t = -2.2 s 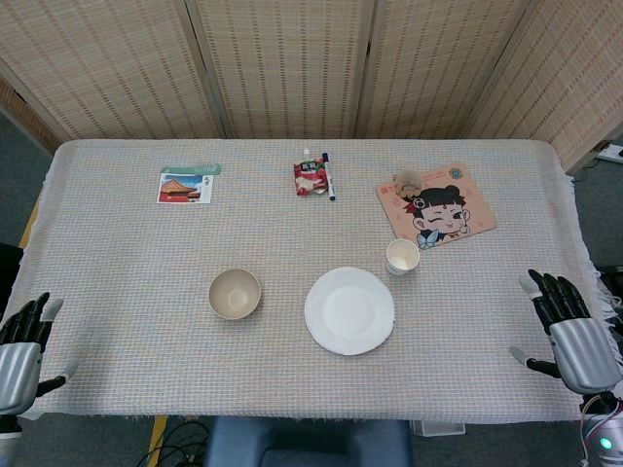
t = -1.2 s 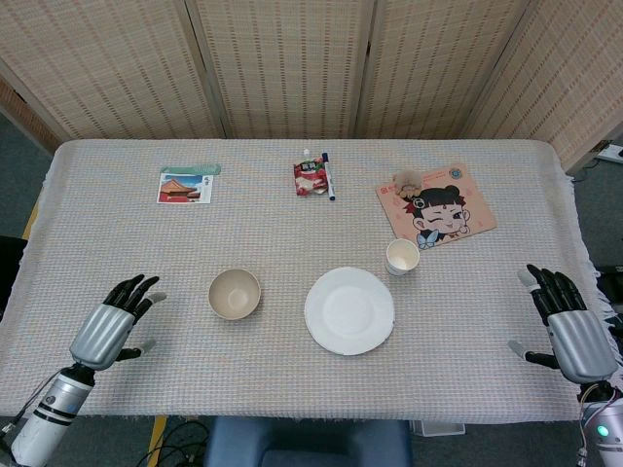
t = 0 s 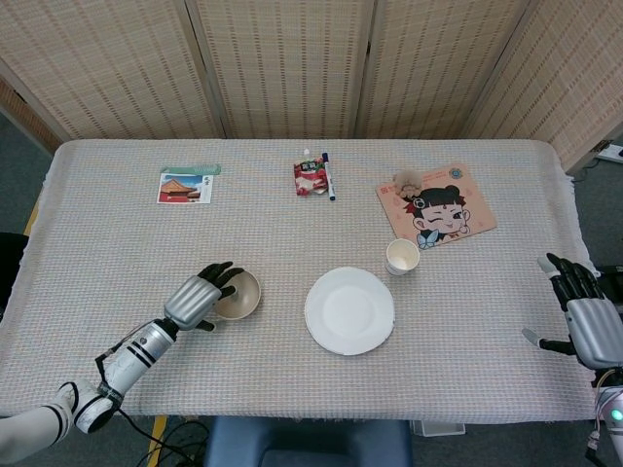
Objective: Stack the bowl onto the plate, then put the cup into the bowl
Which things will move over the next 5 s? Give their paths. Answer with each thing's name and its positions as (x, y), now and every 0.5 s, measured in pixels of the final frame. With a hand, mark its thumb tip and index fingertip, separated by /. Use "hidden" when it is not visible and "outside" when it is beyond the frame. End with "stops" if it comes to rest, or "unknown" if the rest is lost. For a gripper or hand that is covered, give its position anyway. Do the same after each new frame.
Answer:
beige bowl: (235, 294) (235, 294) (235, 293) (233, 291) (227, 289) (218, 289) (263, 296) (314, 296) (329, 298) (346, 304) (355, 308)
left robot hand: (221, 320)/(235, 300) (220, 318)/(230, 302) (221, 316)/(227, 301) (220, 313)/(224, 299) (221, 313)/(223, 299) (223, 314)/(226, 301) (263, 324)/(269, 310) (308, 323)/(314, 310) (330, 325)/(337, 312) (346, 330)/(352, 317) (355, 334)/(362, 322)
right robot hand: (524, 331)/(539, 259) (525, 330)/(540, 258) (525, 329)/(541, 256) (524, 330)/(540, 258) (522, 332)/(537, 260) (520, 334)/(535, 261) (532, 331)/(553, 257) (565, 326)/(600, 250) outside outside outside

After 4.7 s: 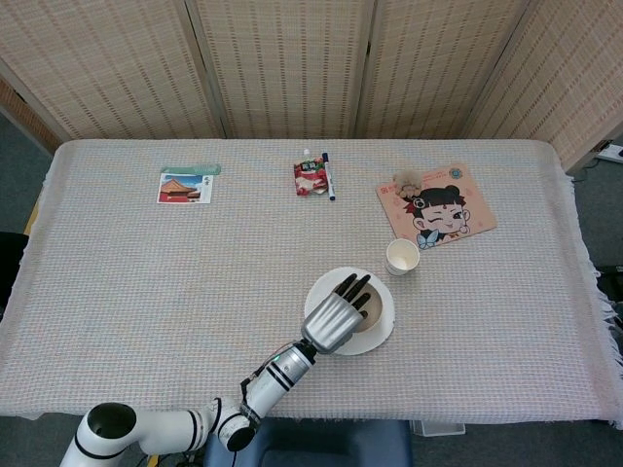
left robot hand: (351, 332)/(358, 320) (357, 336)/(365, 323) (361, 337)/(380, 317) (361, 338)/(394, 300) (352, 334)/(385, 295) (253, 326)/(275, 271) (149, 326)/(139, 262) (62, 337)/(28, 279) (43, 337)/(2, 280) stops
right robot hand: outside outside outside outside outside outside (557, 333)/(584, 257) (485, 304)/(480, 234) (420, 279)/(396, 223) (411, 279)/(391, 237) (406, 274)/(391, 240)

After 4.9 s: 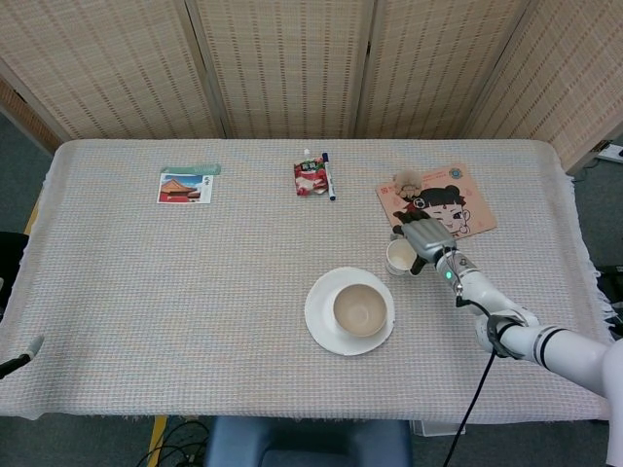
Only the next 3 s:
white paper cup: (402, 257) (398, 256) (373, 282) (367, 302) (359, 306) stops
right robot hand: (407, 274)/(391, 240) (403, 272)/(389, 239) (385, 303)/(359, 266) (379, 321)/(353, 286) (370, 324)/(347, 291) (370, 324)/(347, 291) (383, 319)/(344, 263)

